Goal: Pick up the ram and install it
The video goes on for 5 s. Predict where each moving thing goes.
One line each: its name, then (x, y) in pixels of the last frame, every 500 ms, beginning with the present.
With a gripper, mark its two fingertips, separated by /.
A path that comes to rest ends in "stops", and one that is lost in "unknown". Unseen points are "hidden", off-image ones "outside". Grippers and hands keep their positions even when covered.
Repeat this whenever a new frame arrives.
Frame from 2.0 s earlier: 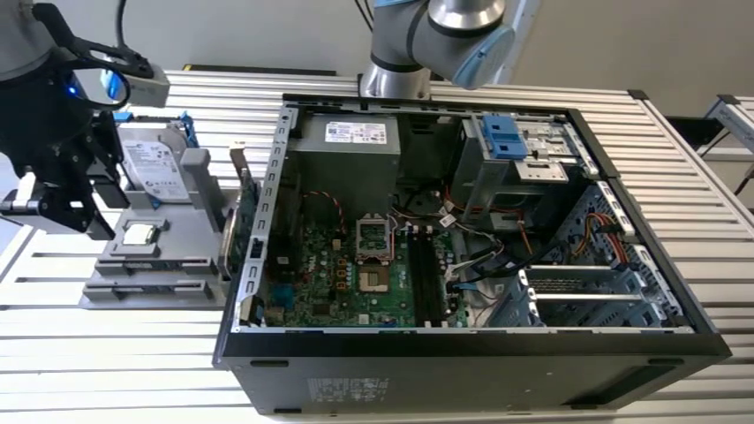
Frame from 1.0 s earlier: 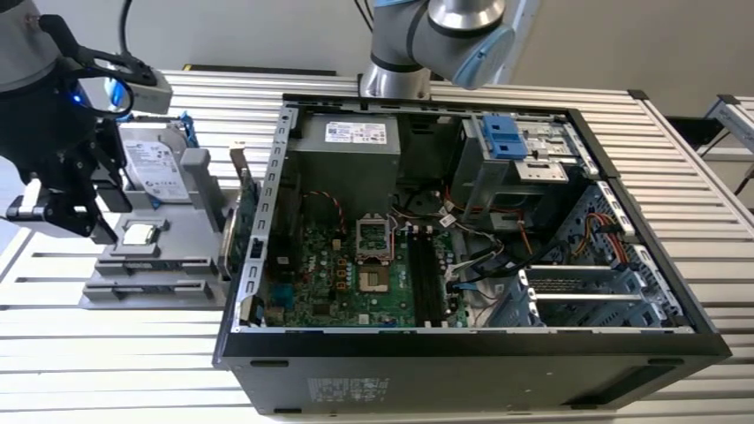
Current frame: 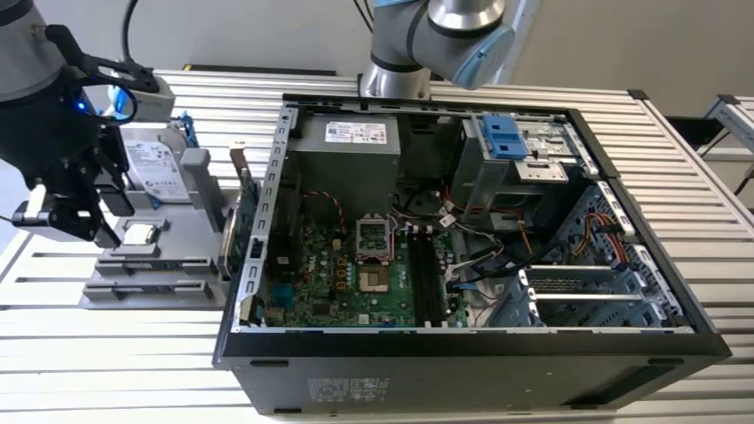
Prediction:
gripper: (127, 192)/(97, 257) (129, 194)/(99, 259) (130, 197)/(101, 262) (132, 200)/(103, 265) (133, 202)/(105, 267) (135, 205)/(107, 269) (136, 208)/(109, 272) (137, 211)/(110, 275) (139, 214)/(112, 278) (141, 217)/(115, 280) (142, 219)/(117, 282)

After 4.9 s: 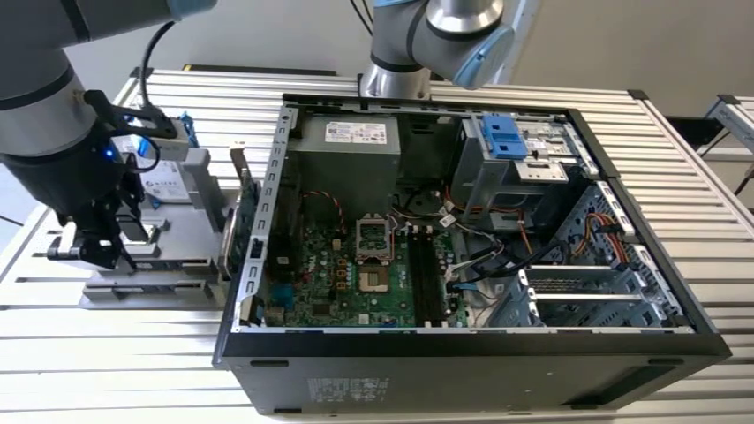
gripper: (142, 219)/(116, 282) (144, 221)/(118, 284) (144, 224)/(119, 287) (145, 228)/(120, 291) (146, 231)/(121, 295) (147, 235)/(123, 299) (148, 238)/(125, 301) (150, 241)/(127, 304) (152, 244)/(129, 307) (153, 247)/(131, 309) (155, 249)/(132, 312)

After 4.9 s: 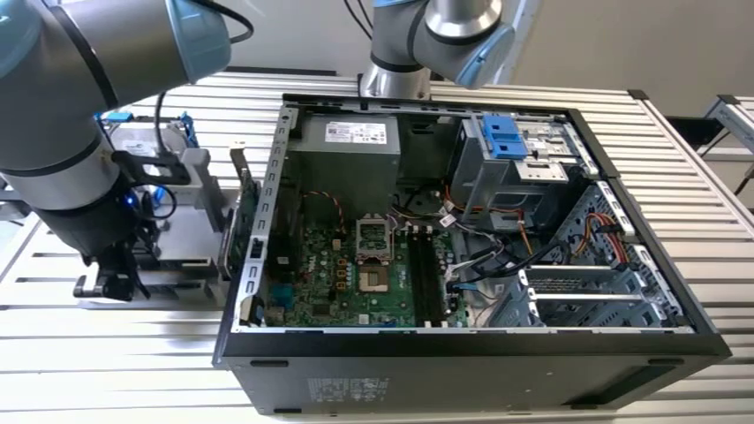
gripper: (154, 249)/(132, 311) (156, 252)/(134, 314) (157, 254)/(135, 316) (158, 256)/(137, 318) (158, 256)/(137, 318) (158, 256)/(137, 318) (158, 256)/(137, 318) (152, 290)/(152, 290) stops

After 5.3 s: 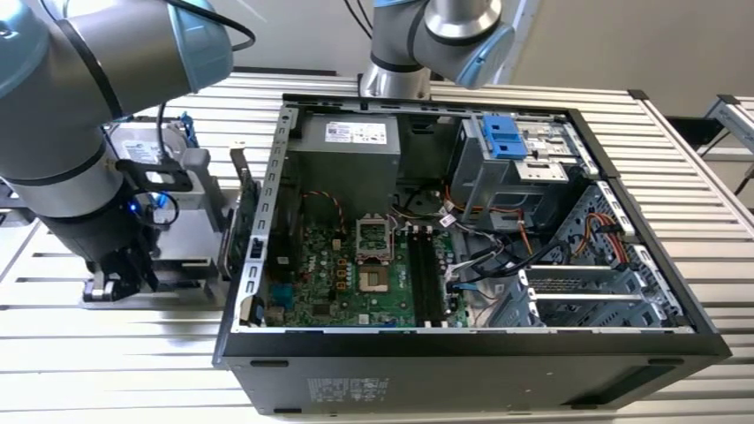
green RAM stick: (144, 287) (142, 285) (141, 283) (139, 281) (138, 279) (136, 276) (135, 275) (134, 274) (133, 272) stops
gripper: (150, 288)/(150, 288) (148, 286)/(148, 286) (147, 284)/(147, 284) (146, 283)/(146, 283) (144, 281)/(144, 281) (142, 278)/(142, 278) (141, 277)/(141, 277) (140, 276)/(140, 276) stops

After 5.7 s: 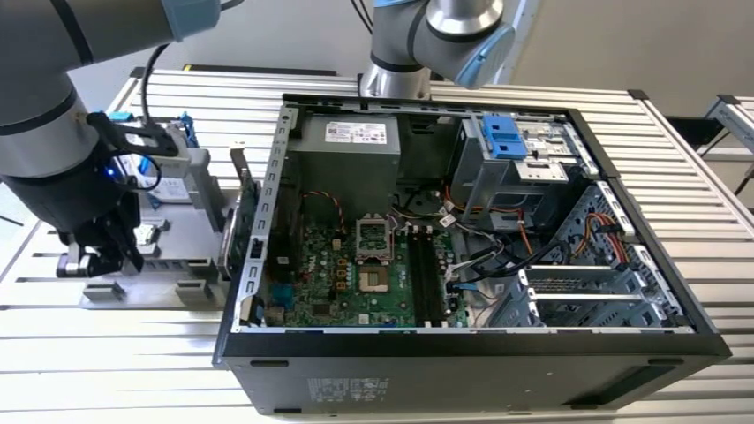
green RAM stick: (128, 265) (126, 262) (124, 258) (120, 254) (118, 250) (116, 247) (114, 244) (112, 241) (110, 238) (107, 234) (104, 230)
gripper: (134, 268)/(134, 268) (132, 264)/(132, 264) (129, 261)/(129, 261) (126, 257)/(126, 257) (123, 252)/(123, 252) (120, 249)/(120, 249) (117, 245)/(117, 245) (115, 242)/(115, 242) (113, 239)/(113, 239) (110, 236)/(110, 236) (107, 232)/(107, 232)

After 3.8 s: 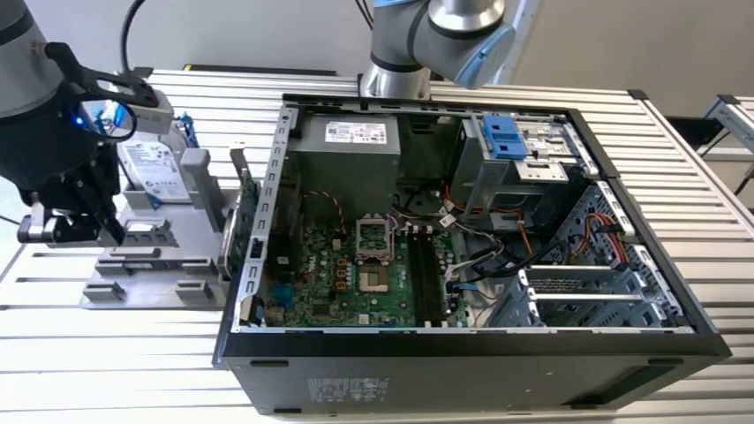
green RAM stick: (111, 239) (108, 235) (105, 232) (103, 228) (100, 225) (98, 221) (95, 218) (93, 216) (90, 212) (88, 208) (85, 205)
gripper: (114, 240)/(114, 240) (111, 237)/(111, 237) (108, 233)/(108, 233) (106, 230)/(106, 230) (103, 226)/(103, 226) (100, 222)/(100, 222) (98, 219)/(98, 219) (96, 216)/(96, 216) (93, 212)/(93, 212) (90, 208)/(90, 208) (87, 205)/(87, 205)

